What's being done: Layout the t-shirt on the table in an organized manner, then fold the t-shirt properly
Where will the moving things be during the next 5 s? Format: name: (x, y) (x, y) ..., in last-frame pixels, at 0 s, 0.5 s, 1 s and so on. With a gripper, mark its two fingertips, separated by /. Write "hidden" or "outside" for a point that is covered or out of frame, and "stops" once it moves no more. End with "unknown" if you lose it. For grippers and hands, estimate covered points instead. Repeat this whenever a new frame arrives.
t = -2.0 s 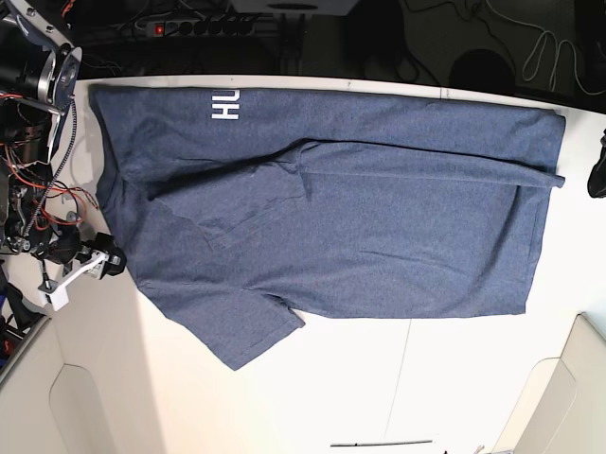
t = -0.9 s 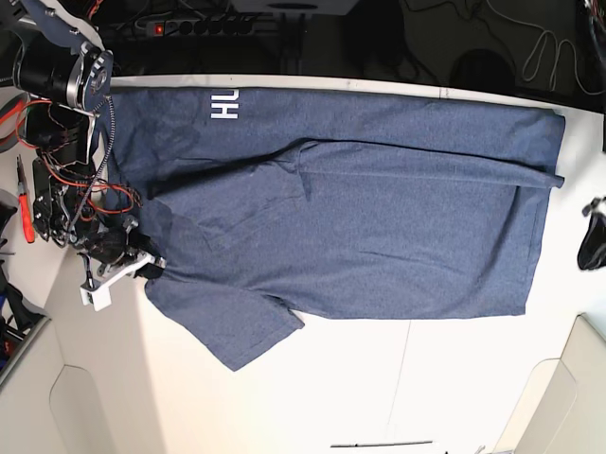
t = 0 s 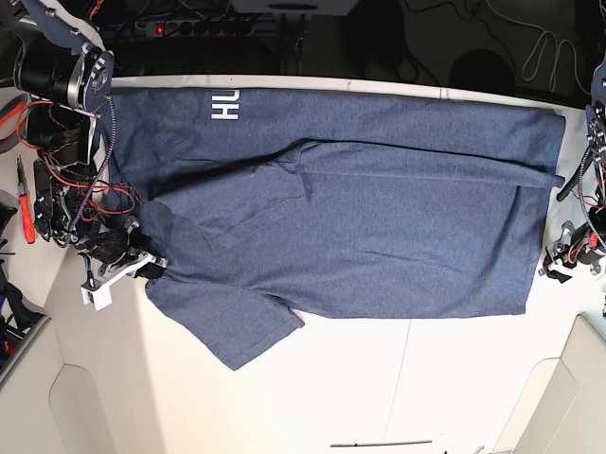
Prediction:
navy blue t-shirt: (317, 210) (317, 210) (318, 210) (318, 191) (318, 173) (322, 158) (322, 148) (319, 145) stops
robot's left gripper: (565, 265)/(549, 274) (537, 273)/(522, 281) (534, 284)/(532, 285) (552, 272)/(551, 273) (561, 188)/(560, 189) (586, 204)/(586, 205) (585, 193)/(584, 193) (589, 187)/(582, 194) (595, 197)/(590, 204) stops
robot's right gripper: (159, 268)/(158, 268) (159, 268)/(158, 268) (160, 271)/(159, 270) (146, 262)/(145, 261) (152, 181)/(150, 182) (136, 185)/(134, 186) (132, 174)/(131, 174) (137, 169)/(120, 168) (121, 281)/(103, 279) (209, 242)/(197, 242) (222, 265)/(221, 265)

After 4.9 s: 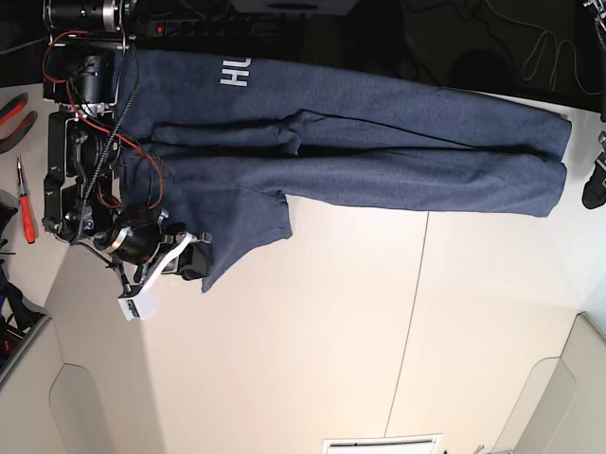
navy blue t-shirt: (312, 145) (328, 141) (329, 140) (330, 140) (329, 147) (325, 151) (317, 152) (317, 152) (307, 152) (285, 151) (262, 150)
robot's left gripper: (595, 197)/(589, 204) (596, 198)/(590, 205) (596, 198)/(590, 205) (593, 194)/(588, 201) (596, 178)/(582, 190) (580, 160)/(567, 172) (569, 164)/(558, 178) (539, 166)/(525, 176) (548, 173)/(547, 174) (467, 178)/(466, 179) (345, 167)/(344, 166)
robot's right gripper: (206, 270)/(206, 271) (285, 142)/(284, 142) (304, 106)/(279, 117) (289, 130)/(288, 130) (270, 135)/(270, 135) (243, 156)/(243, 156) (235, 156)/(234, 156) (235, 156)/(235, 156) (235, 156)/(235, 156) (240, 157)/(239, 157) (241, 158)/(241, 158)

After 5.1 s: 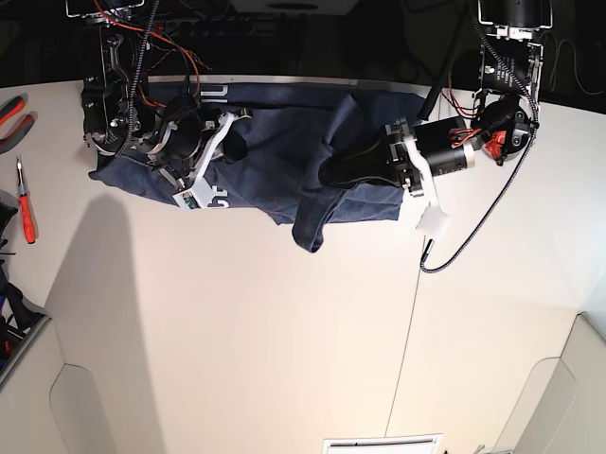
navy blue t-shirt: (260, 151) (258, 149) (257, 147) (257, 147) (257, 147) (256, 147) (253, 147) (251, 146) (263, 146) (290, 152) (337, 159)
robot's left gripper: (332, 177)/(331, 177) (327, 173)/(313, 166) (345, 186)/(338, 183) (374, 190)/(366, 187) (374, 191)/(367, 189) (374, 191)/(367, 189) (374, 191)/(367, 189) (374, 191)/(367, 189) (404, 215)/(398, 214) (466, 153)/(465, 153) (407, 134)/(406, 134)
robot's right gripper: (241, 158)/(241, 158) (241, 158)/(241, 158) (211, 214)/(210, 214) (62, 209)/(46, 202) (120, 169)/(102, 163) (117, 170)/(98, 165) (106, 175)/(85, 172) (106, 166)/(85, 162) (133, 162)/(132, 161) (171, 200)/(169, 200) (372, 186)/(370, 188)

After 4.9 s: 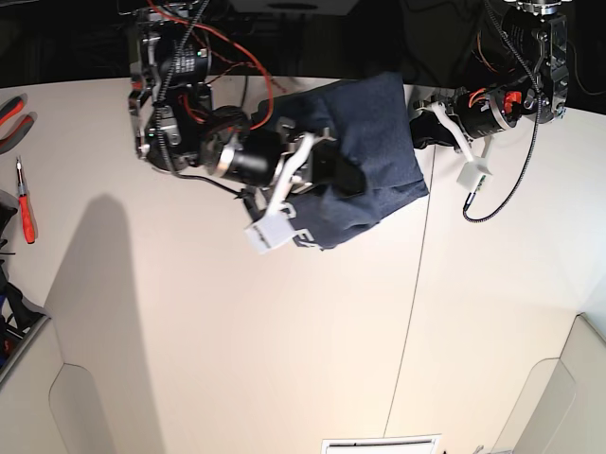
navy blue t-shirt: (336, 159) (340, 163) (342, 164) (341, 162) (341, 162) (344, 163) (350, 160) (358, 155) (361, 152) (361, 152) (272, 209)
robot's left gripper: (408, 134)/(407, 133) (407, 137)/(406, 137) (406, 145)/(406, 144) (501, 201)/(500, 201) (426, 209)/(426, 209) (372, 177)/(372, 177) (401, 194)/(400, 194) (405, 256)/(404, 256) (444, 312)/(443, 312) (491, 275)/(490, 276) (472, 249)/(471, 249)
robot's right gripper: (344, 195)/(342, 195) (408, 157)/(406, 159) (433, 179)/(415, 196) (421, 216)/(402, 233) (316, 282)/(316, 282) (327, 216)/(327, 216) (305, 210)/(305, 210) (308, 167)/(308, 167) (340, 206)/(340, 206) (392, 167)/(392, 167) (274, 200)/(274, 200)

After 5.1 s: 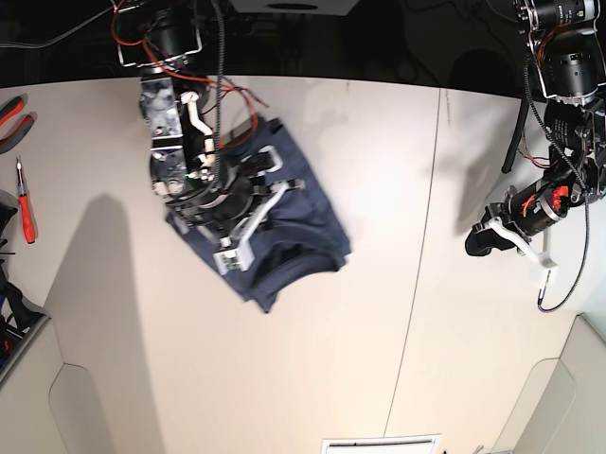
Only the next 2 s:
navy blue t-shirt: (259, 218) (106, 213) (91, 202) stops
robot's left gripper: (472, 250)/(471, 250) (460, 253)/(459, 253) (436, 273)/(435, 273) (491, 233)/(490, 233) (517, 39)/(517, 40)
robot's right gripper: (239, 208)/(239, 208) (104, 202)/(103, 202) (82, 221)/(82, 221) (71, 212)/(71, 212) (119, 15)/(119, 15)

